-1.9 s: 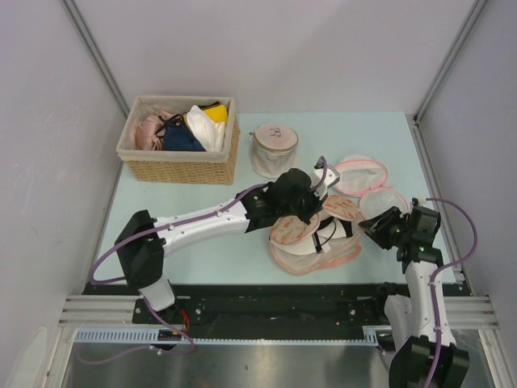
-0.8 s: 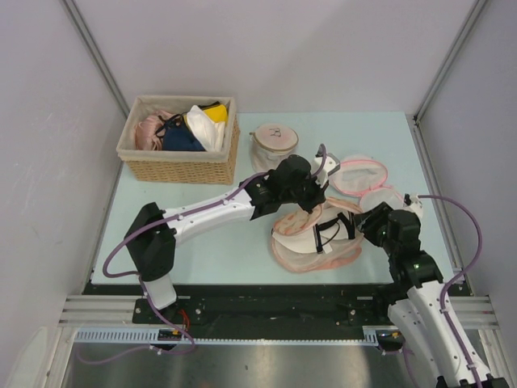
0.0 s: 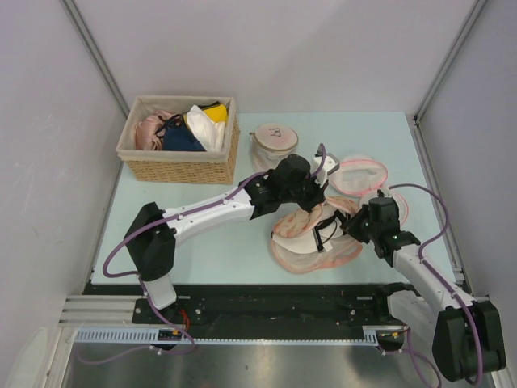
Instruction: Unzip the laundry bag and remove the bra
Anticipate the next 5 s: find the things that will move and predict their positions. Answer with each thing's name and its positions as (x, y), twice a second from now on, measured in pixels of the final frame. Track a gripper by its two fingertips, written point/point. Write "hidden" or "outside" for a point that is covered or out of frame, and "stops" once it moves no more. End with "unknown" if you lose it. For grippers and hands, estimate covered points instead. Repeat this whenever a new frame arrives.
white bra with black straps: (315, 231) (331, 221) (341, 211) (335, 213) (332, 215) (332, 215) (330, 213) (330, 214) (330, 214) (330, 212) (318, 177)
robot's left gripper: (324, 199)/(324, 199) (317, 198)/(317, 198) (308, 200)/(316, 206) (287, 163)/(302, 177) (314, 181)/(319, 197) (325, 191)/(330, 208) (317, 183)/(326, 196) (322, 189)/(325, 200) (327, 196)/(327, 196) (325, 175)/(325, 175) (295, 100)/(295, 100)
robot's right gripper: (343, 226)/(343, 226) (346, 215)/(346, 215) (367, 194)/(367, 194) (355, 196)/(355, 196) (343, 199)/(343, 199) (341, 197)/(341, 197) (341, 198)/(341, 198) (340, 197)/(340, 197) (340, 196)/(340, 196) (337, 194)/(353, 197) (383, 194)/(402, 206)

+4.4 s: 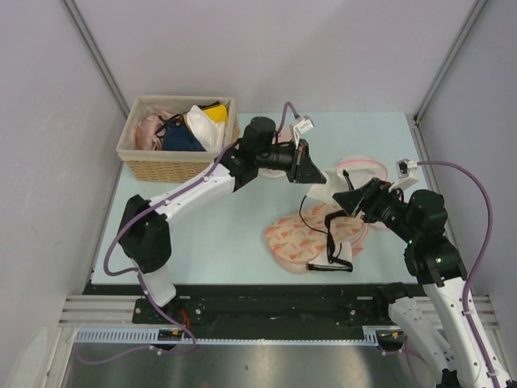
white bra with black straps: (331, 216) (322, 183) (280, 124) (205, 73) (182, 75) (167, 79) (161, 75) (157, 67) (153, 70) (158, 101) (158, 108)
robot's left gripper: (326, 181)/(326, 181) (301, 112)/(301, 112) (234, 31)/(234, 31) outside outside outside outside outside (90, 13)/(90, 13) (145, 123)/(145, 123) (117, 110)/(117, 110)
robot's right gripper: (335, 194)/(350, 196) (380, 192)/(399, 203) (388, 200)/(407, 213) (384, 200)/(403, 213) (374, 197)/(393, 210) (364, 188)/(382, 200) (362, 186)/(380, 198) (357, 180)/(374, 192) (351, 178)/(368, 190) (349, 180)/(365, 191) (346, 179)/(363, 190)

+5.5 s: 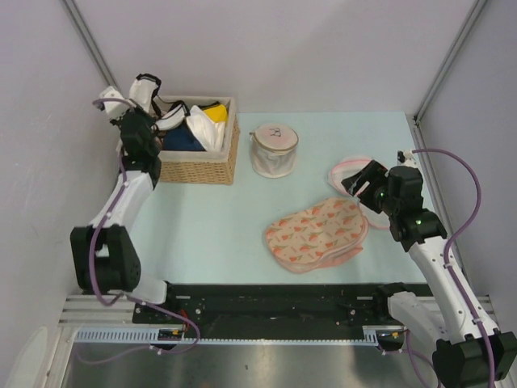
white bra with black straps: (158, 103) (163, 110) (165, 111) (165, 113) (163, 114) (160, 115) (159, 117) stops
robot's left gripper: (135, 104)/(135, 104) (158, 121)/(158, 121) (153, 123)/(161, 118) (136, 103)/(158, 91) (160, 103)/(183, 98) (151, 111)/(166, 107) (161, 133)/(161, 133) (146, 124)/(164, 118) (129, 95)/(157, 87) (180, 130)/(208, 128) (195, 164)/(222, 165)
robot's right gripper: (344, 181)/(360, 192) (346, 182)/(362, 193) (349, 184)/(365, 196) (347, 187)/(363, 198) (348, 188)/(364, 200) (343, 187)/(359, 199) (342, 186)/(358, 197) (342, 186)/(357, 197) (340, 184)/(357, 196) (351, 176)/(376, 187) (356, 183)/(382, 194)

